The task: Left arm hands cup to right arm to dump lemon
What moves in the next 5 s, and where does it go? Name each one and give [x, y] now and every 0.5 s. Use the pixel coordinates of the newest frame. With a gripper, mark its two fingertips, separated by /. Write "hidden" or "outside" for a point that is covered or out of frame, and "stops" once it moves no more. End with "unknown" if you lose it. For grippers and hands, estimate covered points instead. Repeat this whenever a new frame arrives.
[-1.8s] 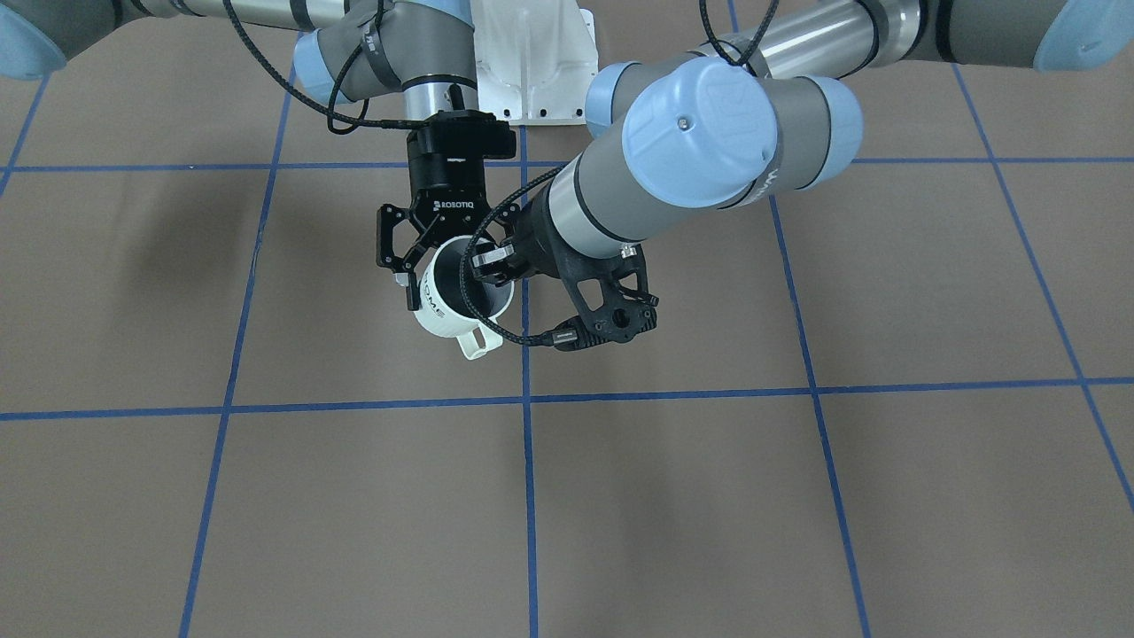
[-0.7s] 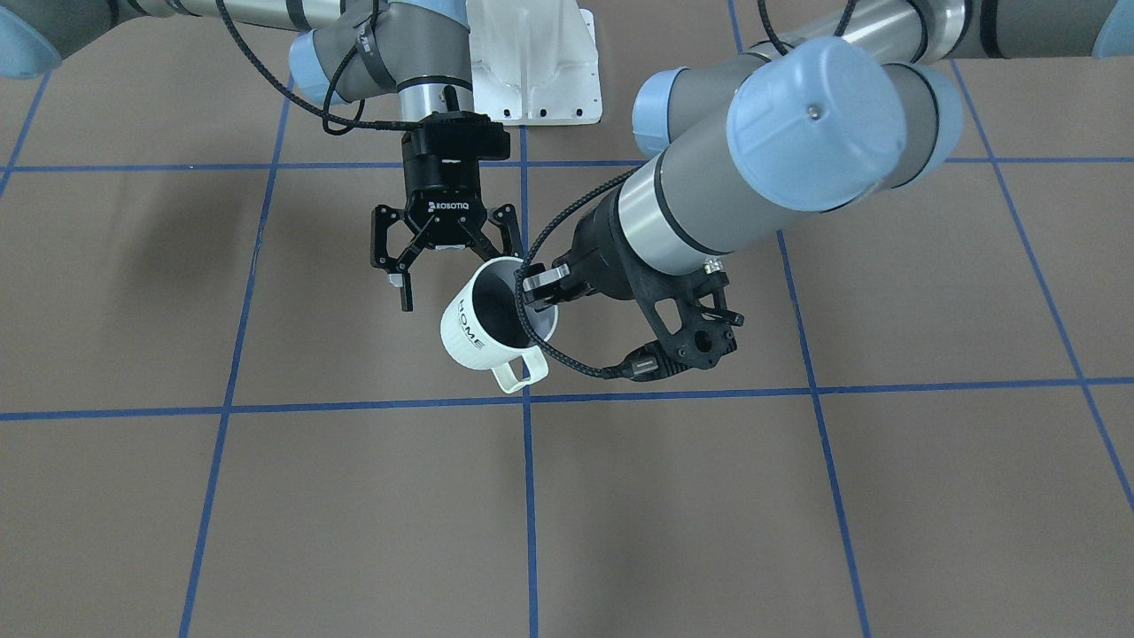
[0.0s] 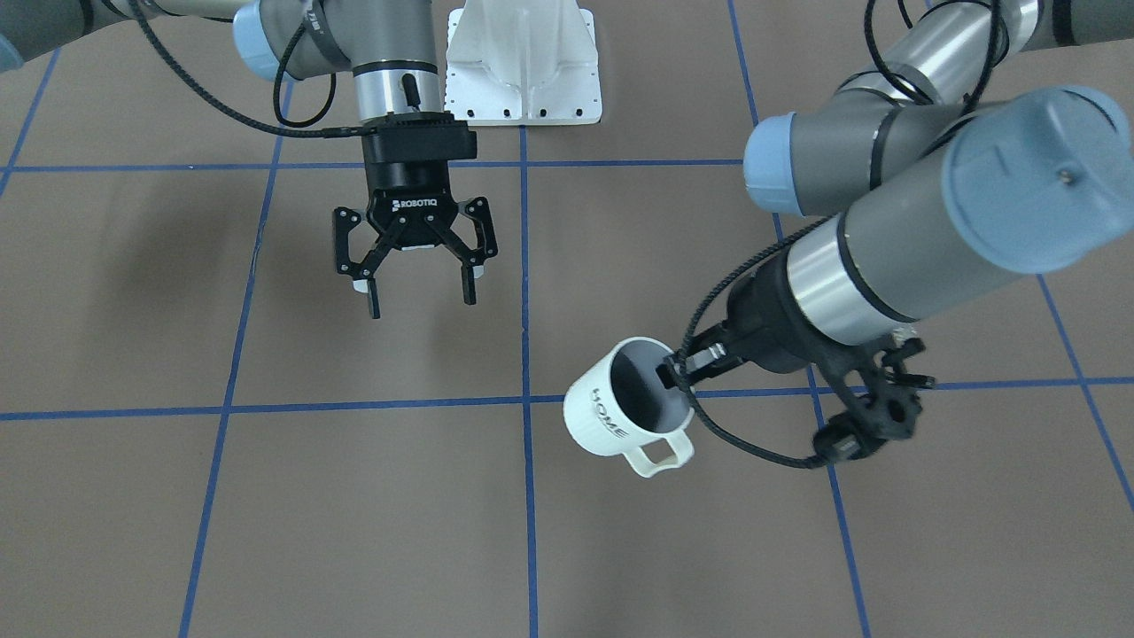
white HOME mug: [627, 402] [760, 424] [884, 436] [924, 358] [957, 296] stops
robot's left gripper: [701, 391]/[699, 392] [841, 431]/[839, 433] [936, 398]/[934, 399] [978, 313]/[975, 314] [993, 278]/[990, 279] [994, 273]/[992, 274] [998, 269]/[977, 277] [1025, 260]/[970, 276] [1103, 269]/[1039, 275] outside outside
robot's right gripper: [445, 313]/[350, 328] [292, 337]/[196, 353] [168, 329]/[72, 348] [79, 314]/outside [35, 296]/outside [12, 288]/outside [7, 287]/outside [4, 283]/outside outside outside outside

